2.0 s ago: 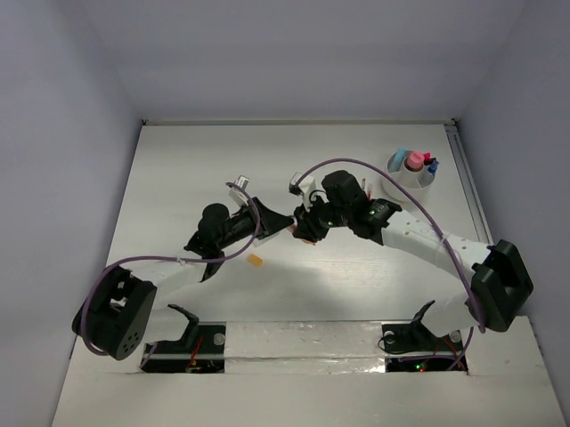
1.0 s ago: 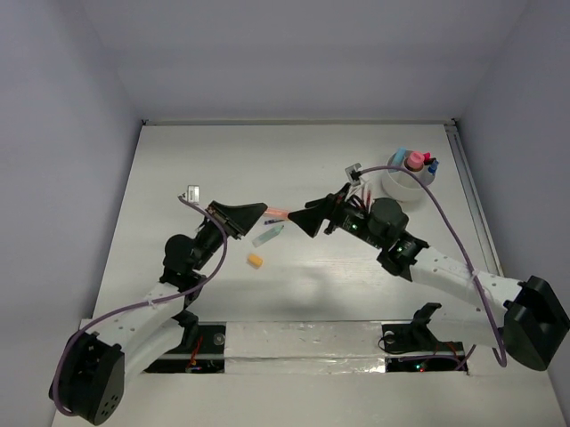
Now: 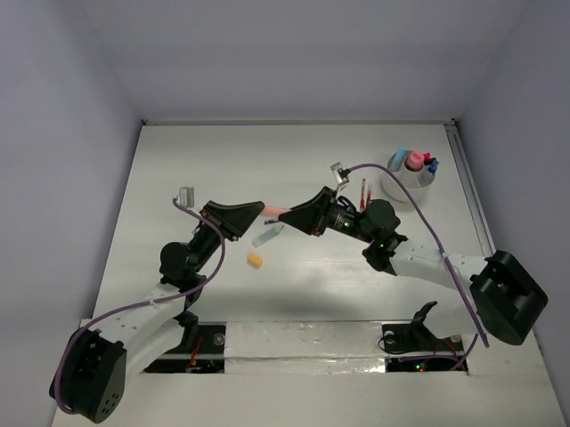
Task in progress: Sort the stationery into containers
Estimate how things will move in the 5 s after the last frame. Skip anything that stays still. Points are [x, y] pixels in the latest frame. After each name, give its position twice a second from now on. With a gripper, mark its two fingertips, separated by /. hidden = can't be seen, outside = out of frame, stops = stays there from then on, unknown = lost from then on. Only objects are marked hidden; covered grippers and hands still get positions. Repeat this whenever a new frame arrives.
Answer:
orange highlighter: [280, 212] [286, 225] [293, 238] [293, 253] [292, 267] [292, 269] [291, 269] [287, 265] [262, 235] [214, 208] [206, 208]
robot's left gripper: [262, 202]/[262, 203] [265, 214]/[268, 218] [265, 234]/[273, 242] [283, 266]/[288, 274] [291, 282]/[293, 286] [292, 285]/[293, 287] [291, 284]/[293, 288] [290, 281]/[292, 283] [268, 246]/[271, 248] [226, 217]/[230, 218] [217, 218]/[221, 219]
robot's right gripper: [279, 213]/[280, 212] [288, 196]/[290, 194] [299, 237]/[300, 235] [294, 261]/[293, 259] [293, 274]/[293, 272] [290, 273]/[290, 271] [290, 274]/[290, 273] [288, 276]/[289, 272] [299, 238]/[300, 233] [258, 270]/[266, 261] [239, 281]/[248, 272]

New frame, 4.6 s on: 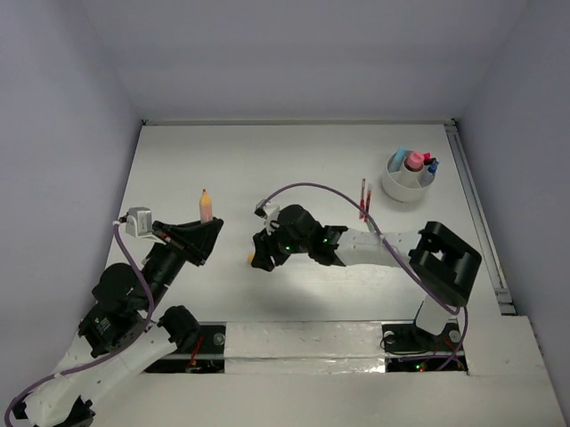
robot's right gripper: [251, 265]/[259, 256] [239, 280]/[248, 271] [248, 264]/[262, 255] [256, 255]/[276, 244] [288, 241]/[312, 234] [285, 247]/[308, 238] [291, 231]/[295, 229] [274, 237]/[282, 232] [276, 238]/[282, 234] [289, 235]/[298, 230] [287, 232]/[302, 224]

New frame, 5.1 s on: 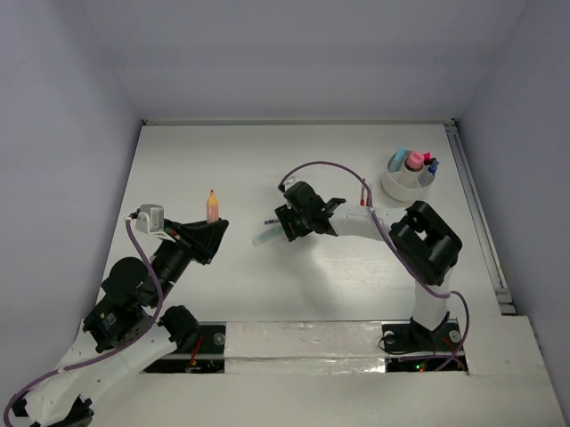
orange highlighter: [212, 208] [212, 208] [212, 208] [212, 208] [212, 208] [213, 208] [265, 216] [293, 215] [290, 209] [286, 207] [284, 206]
orange highlighter cap: hidden hidden hidden [296, 228] [297, 232] [302, 236] hidden [317, 188] [303, 185] [295, 180] [288, 187]
robot's left gripper: [223, 219]/[228, 220] [223, 219]/[228, 220] [223, 219]/[228, 220] [223, 219]/[228, 220] [223, 219]/[227, 220] [223, 219]/[228, 220] [269, 227]/[272, 229] [296, 226]/[299, 228] [292, 214]/[296, 216] [288, 215]/[293, 217] [286, 214]/[291, 216]
robot's right gripper: [287, 233]/[303, 225] [289, 229]/[304, 221] [287, 234]/[298, 221] [284, 232]/[292, 219] [288, 237]/[294, 225] [292, 236]/[295, 231] [305, 193]/[312, 190] [314, 186]/[320, 185] [304, 176]/[310, 177] [293, 171]/[299, 171] [287, 176]/[293, 177]

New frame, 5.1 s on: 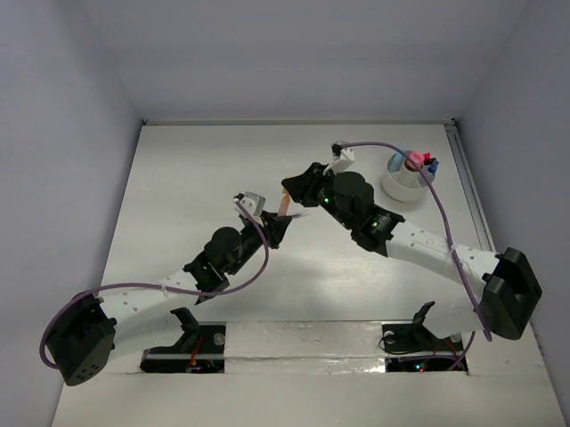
orange highlighter: [284, 206] [280, 206] [273, 205] [271, 214] [265, 226] [259, 229] [251, 230] [255, 230] [257, 227] [261, 229] [264, 199]
orange highlighter cap: [287, 189] [282, 191] [275, 190] [273, 201] [267, 215] [260, 218] [253, 217] [256, 218] [259, 214] [263, 216] [265, 188]
robot's left gripper: [286, 214]/[290, 216] [282, 212]/[286, 214] [277, 211]/[281, 213] [271, 219]/[276, 221] [266, 233]/[270, 234] [259, 235]/[263, 237] [252, 236]/[256, 237] [256, 237]/[261, 238] [256, 233]/[261, 235] [263, 236]/[267, 238] [259, 205]/[269, 210]
robot's right gripper: [284, 179]/[290, 179] [278, 184]/[283, 184] [271, 186]/[277, 186] [269, 198]/[275, 199] [263, 214]/[268, 215] [256, 218]/[261, 218] [249, 219]/[254, 219] [250, 220]/[255, 220] [253, 219]/[258, 218] [256, 221]/[261, 220] [263, 183]/[267, 184]

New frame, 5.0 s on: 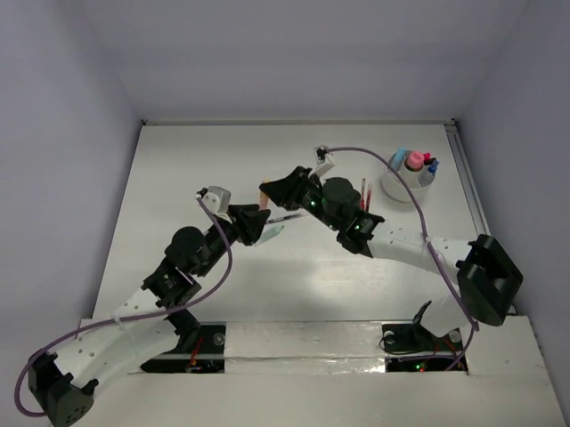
orange highlighter: [264, 199] [343, 162] hidden hidden hidden hidden [400, 174] stops
orange highlighter cap: [265, 188] hidden hidden hidden hidden hidden [397, 163] stops
light blue highlighter: [397, 160] hidden hidden hidden hidden hidden [392, 172] stops
clear bottle with blue cap: [429, 173] [429, 173] [429, 173] [429, 173] [429, 169] [427, 162] stops
bright pink highlighter: [425, 159] [425, 159] [425, 159] [425, 159] [419, 156] hidden [399, 156] stops
robot's left gripper: [259, 205]/[269, 210] [258, 203]/[281, 223] [267, 215]/[288, 235] [265, 215]/[286, 235] [265, 215]/[286, 235] [265, 215]/[286, 235] [256, 214]/[266, 219] [225, 210]/[237, 210] [232, 212]/[244, 213] stops
robot's right gripper: [263, 183]/[267, 184] [351, 138]/[356, 141] [403, 121]/[410, 123] [403, 130]/[410, 132] [400, 142]/[406, 144] [400, 127]/[416, 132] [312, 179]/[312, 179] [259, 241]/[283, 237] [256, 237]/[278, 234] [276, 242]/[294, 239] [282, 244]/[300, 240]

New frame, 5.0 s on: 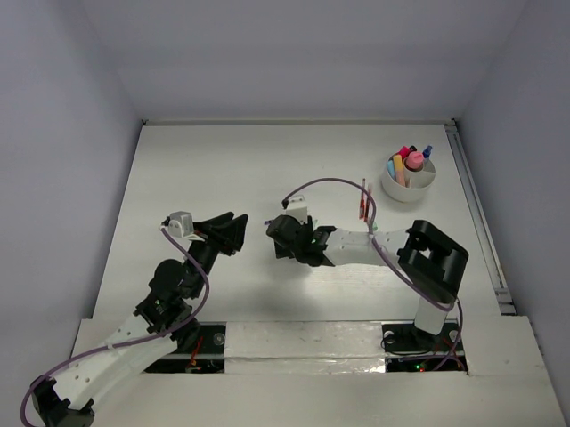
pale green highlighter: hidden hidden hidden hidden [317, 226] [316, 221] [315, 217] [317, 213] [313, 217] [308, 220] [306, 218]
robot's left gripper: [233, 212]/[246, 214] [240, 213]/[252, 215] [242, 213]/[255, 215] [246, 213]/[259, 216] [276, 230]/[284, 233] [304, 243]/[312, 246] [315, 233]/[323, 235] [313, 228]/[324, 231] [313, 232]/[319, 233] [308, 234]/[312, 235] [302, 230]/[306, 231]
robot's right gripper: [282, 244]/[300, 240] [293, 235]/[316, 234] [291, 229]/[312, 228] [302, 228]/[308, 228] [313, 224]/[319, 225] [313, 217]/[319, 217] [312, 216]/[318, 216] [311, 213]/[317, 213] [307, 218]/[313, 218] [301, 223]/[306, 223] [319, 211]/[335, 214]

